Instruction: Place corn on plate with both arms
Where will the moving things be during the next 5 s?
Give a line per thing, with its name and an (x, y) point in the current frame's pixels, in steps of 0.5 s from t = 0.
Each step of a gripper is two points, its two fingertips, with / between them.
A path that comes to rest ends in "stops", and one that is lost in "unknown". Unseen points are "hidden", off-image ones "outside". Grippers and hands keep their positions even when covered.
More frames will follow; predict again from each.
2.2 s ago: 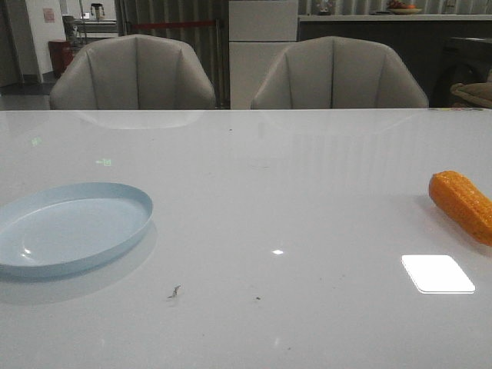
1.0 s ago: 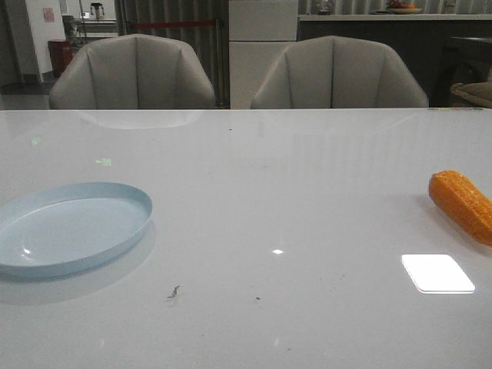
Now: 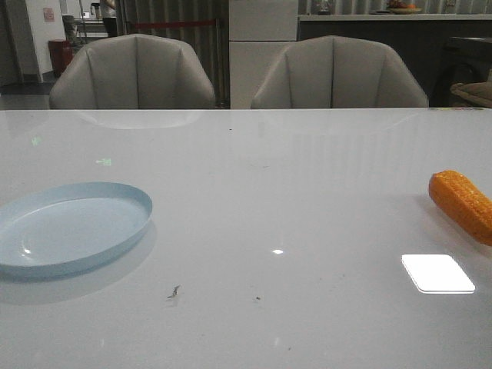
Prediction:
light blue plate: (68, 228) (68, 228) (68, 228) (68, 228) (68, 228) (74, 217) (154, 141) (243, 141) (263, 200) (261, 220) (261, 221)
robot's left gripper: outside outside outside outside outside/(4, 234) outside/(7, 224) (79, 120)/(88, 117) (187, 116)/(196, 113) (192, 204)/(200, 203) (179, 203)/(211, 198) (162, 63)/(197, 60)

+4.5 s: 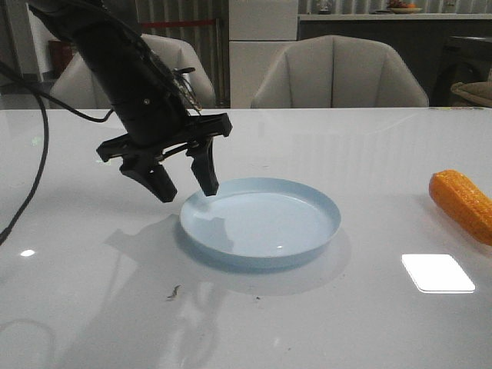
orange corn cob: (469, 208) (469, 208) (469, 208) (469, 208) (469, 208) (469, 208) (469, 208) (466, 209) (444, 176) (371, 118) (266, 182)
robot's left gripper: (178, 203)/(211, 198) (157, 52)/(193, 50) outside outside outside outside stops
robot's right gripper: outside outside outside outside outside outside (462, 179)/outside (440, 207)/outside (444, 203)/(484, 203) (351, 115)/(385, 113) (235, 184)/(270, 178)

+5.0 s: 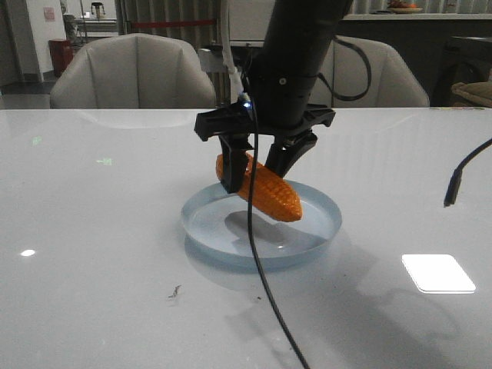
orange corn cob: (258, 188) (259, 209) stops
robot's right gripper: (232, 188)/(268, 182) (226, 212)/(270, 203) (232, 38)/(282, 35) outside outside stops

